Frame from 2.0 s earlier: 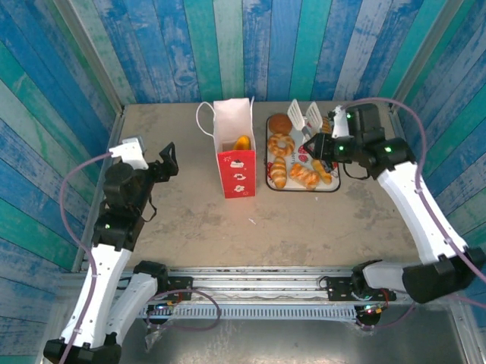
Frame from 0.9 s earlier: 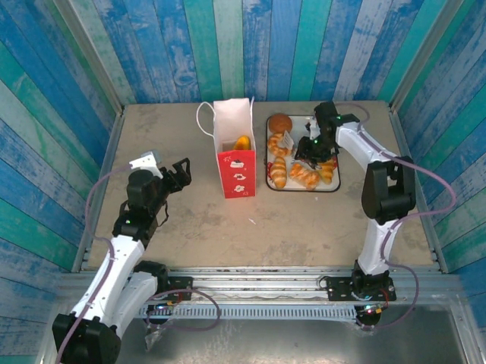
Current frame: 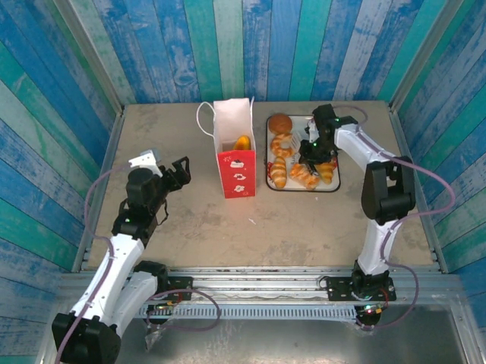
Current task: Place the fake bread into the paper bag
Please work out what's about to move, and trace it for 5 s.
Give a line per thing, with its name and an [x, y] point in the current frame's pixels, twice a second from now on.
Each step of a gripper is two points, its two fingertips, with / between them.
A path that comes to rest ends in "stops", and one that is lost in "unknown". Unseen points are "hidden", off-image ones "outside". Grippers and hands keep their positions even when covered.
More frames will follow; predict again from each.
ring-shaped bread: [283, 145] [297, 122] [305, 97] [276, 78] [231, 89] [229, 105] [227, 122] [234, 130] [234, 145] hidden hidden
white-tipped tongs: [305, 152] [319, 138] [328, 127] [308, 118] [264, 121] [260, 133] [257, 145] [261, 151] [262, 152] [258, 140] [268, 136]
robot's left gripper: [165, 166]/[187, 159] [158, 158]/[181, 151] [161, 116]/[185, 110] [189, 109]/[206, 107] [199, 110]/[200, 110] [195, 115]/[195, 115] [187, 117]/[188, 117] [186, 117]/[187, 117] [187, 118]/[188, 117] [183, 117]/[194, 115] [173, 124]/[198, 126]
robot's right gripper: [300, 162]/[304, 162] [312, 150]/[317, 150] [321, 135]/[326, 136] [301, 127]/[306, 126] [258, 132]/[264, 131] [251, 143]/[256, 141] [251, 157]/[256, 156] [260, 161]/[266, 160] [257, 163]/[268, 160] [251, 154]/[262, 151] [276, 131]/[288, 128]

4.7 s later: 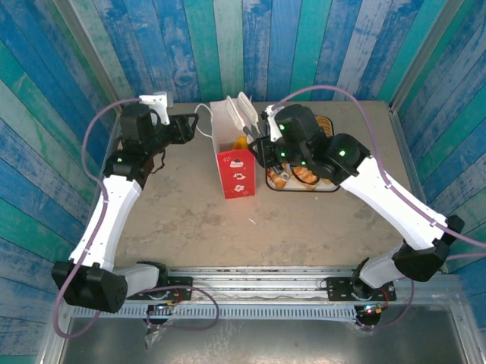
round brown bun: hidden hidden [280, 124] [280, 124] [280, 124] [280, 124] [281, 124] [282, 122] [290, 116] [295, 102] [279, 97]
white-tipped tongs: [256, 134] [276, 137] [297, 141] [301, 140] [297, 138] [295, 137] [293, 137] [294, 136] [305, 134] [311, 132] [298, 134]
robot's left gripper: [181, 117]/[198, 116] [165, 131]/[192, 133] [164, 163]/[186, 158] [172, 169]/[192, 162] [174, 170]/[193, 162] [172, 167]/[192, 160] [172, 167]/[192, 160] [171, 163]/[191, 156] [166, 156]/[187, 149] [166, 120]/[191, 114] [184, 109]/[203, 107]
robot's right gripper: [250, 147]/[262, 143] [305, 129]/[318, 128] [300, 159]/[311, 158] [295, 150]/[308, 149] [291, 148]/[305, 147] [289, 150]/[304, 149] [287, 145]/[302, 144] [290, 147]/[299, 146] [298, 147]/[306, 146] [310, 142]/[318, 141] [297, 145]/[305, 144]

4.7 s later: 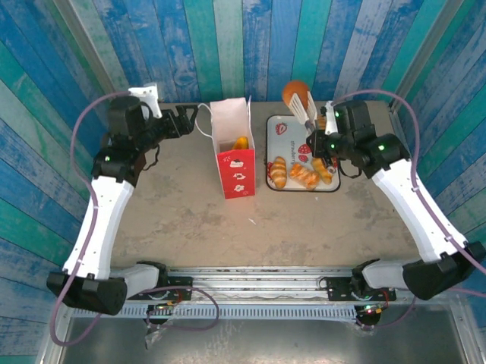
round brown bun: [296, 95] [268, 98] [239, 102] [224, 108] [231, 117] [233, 120] [229, 142] stops
white-tipped tongs: [313, 130] [288, 136] [263, 141] [249, 146] [253, 151] [252, 152] [252, 152] [279, 144] [312, 133] [340, 137] [333, 140]
robot's left gripper: [173, 112]/[196, 108] [190, 109]/[205, 108] [199, 110]/[200, 110] [195, 119]/[195, 119] [188, 117]/[189, 117] [189, 117]/[189, 117] [190, 117]/[190, 116] [189, 116]/[200, 116] [174, 119]/[197, 119] [157, 142]/[184, 141] [161, 161]/[186, 158]
robot's right gripper: [308, 141]/[316, 140] [286, 149]/[294, 147] [254, 151]/[261, 148] [244, 157]/[250, 156] [249, 164]/[258, 162] [245, 165]/[261, 161] [244, 163]/[261, 159] [241, 154]/[258, 149] [280, 129]/[299, 126] [329, 147]/[348, 149] [324, 151]/[341, 153]

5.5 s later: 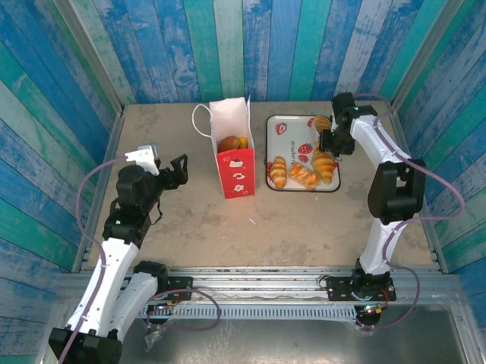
long ridged bread: [323, 133] [322, 133] [322, 129] [319, 115] [294, 98] [269, 87] [239, 99] [228, 110] [229, 115] [231, 120] [232, 124]
white-tipped tongs: [328, 141] [327, 142] [328, 142] [328, 136] [312, 136] [295, 137] [267, 146] [253, 149] [253, 150] stops
robot's left gripper: [160, 160]/[185, 156] [160, 159]/[185, 155] [160, 159]/[185, 156] [149, 146]/[177, 141] [160, 119]/[183, 117] [184, 111]/[204, 111] [196, 109]/[204, 110] [198, 110]/[199, 110] [192, 114]/[192, 114] stops
robot's right gripper: [321, 150]/[338, 152] [319, 153]/[333, 155] [322, 155]/[330, 156] [329, 140]/[336, 141] [319, 131]/[326, 132] [286, 148]/[292, 147] [261, 156]/[267, 155] [248, 160]/[255, 159] [248, 161]/[254, 159] [251, 163]/[257, 162] [249, 166]/[260, 163]

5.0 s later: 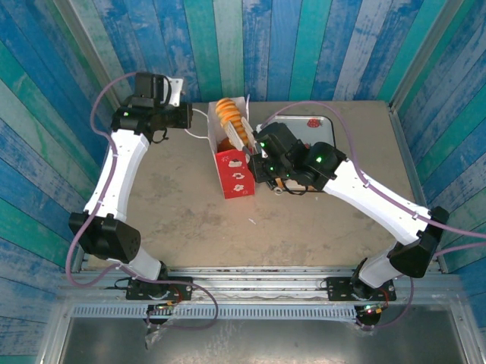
small striped croissant roll: [279, 172] [279, 172] [279, 172] [279, 172] [279, 172] [279, 172] [279, 172] [279, 172] [279, 169] [286, 143] [286, 98]
white-tipped tongs: [255, 152] [255, 152] [256, 144] [263, 144] [293, 171] [298, 191] [294, 196] [293, 195] [292, 193] [301, 178] [306, 150]
robot's left gripper: [191, 113]/[192, 113] [192, 113]/[192, 113] [191, 113]/[196, 113] [174, 97]/[200, 97] [142, 130]/[170, 126] [140, 167]/[163, 158] [140, 169]/[163, 160] [141, 170]/[163, 161] [141, 170]/[164, 161] [152, 160]/[174, 152] [168, 117]/[189, 111]
robot's right gripper: [249, 166]/[260, 163] [247, 167]/[262, 163] [246, 164]/[261, 160] [255, 150]/[270, 145] [300, 169]/[315, 168] [288, 206]/[302, 205] [287, 208]/[300, 207] [288, 206]/[300, 206] [290, 202]/[297, 202] [298, 187]/[303, 187] [303, 155]/[309, 154]

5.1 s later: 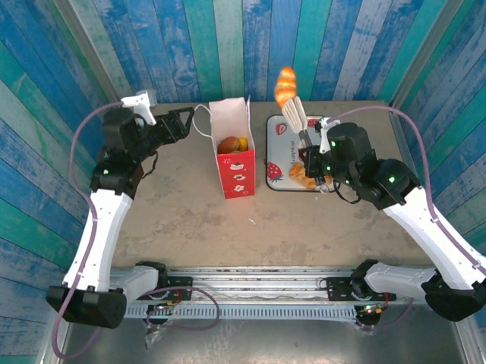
small striped croissant roll: [286, 89] [245, 80] [227, 93] [226, 114] [229, 118] [231, 125] [232, 134] [233, 143] stops
white-tipped tongs: [306, 143] [277, 140] [260, 143] [254, 155] [256, 156] [264, 151] [277, 141] [290, 132] [326, 150] [344, 172] [341, 178]
robot's left gripper: [172, 115]/[192, 110] [187, 118]/[199, 115] [194, 116]/[196, 115] [190, 116]/[191, 115] [185, 119]/[186, 119] [185, 119]/[185, 119] [187, 120]/[187, 119] [177, 119]/[196, 118] [154, 138]/[181, 137] [145, 161]/[172, 157] [145, 160]/[172, 156]
robot's right gripper: [301, 152]/[306, 151] [272, 149]/[277, 147] [257, 154]/[262, 152] [252, 165]/[256, 164] [253, 168]/[259, 166] [250, 169]/[263, 165] [249, 166]/[263, 161] [253, 152]/[265, 148] [317, 156]/[330, 156] [337, 184]/[350, 186] [335, 193]/[348, 194]

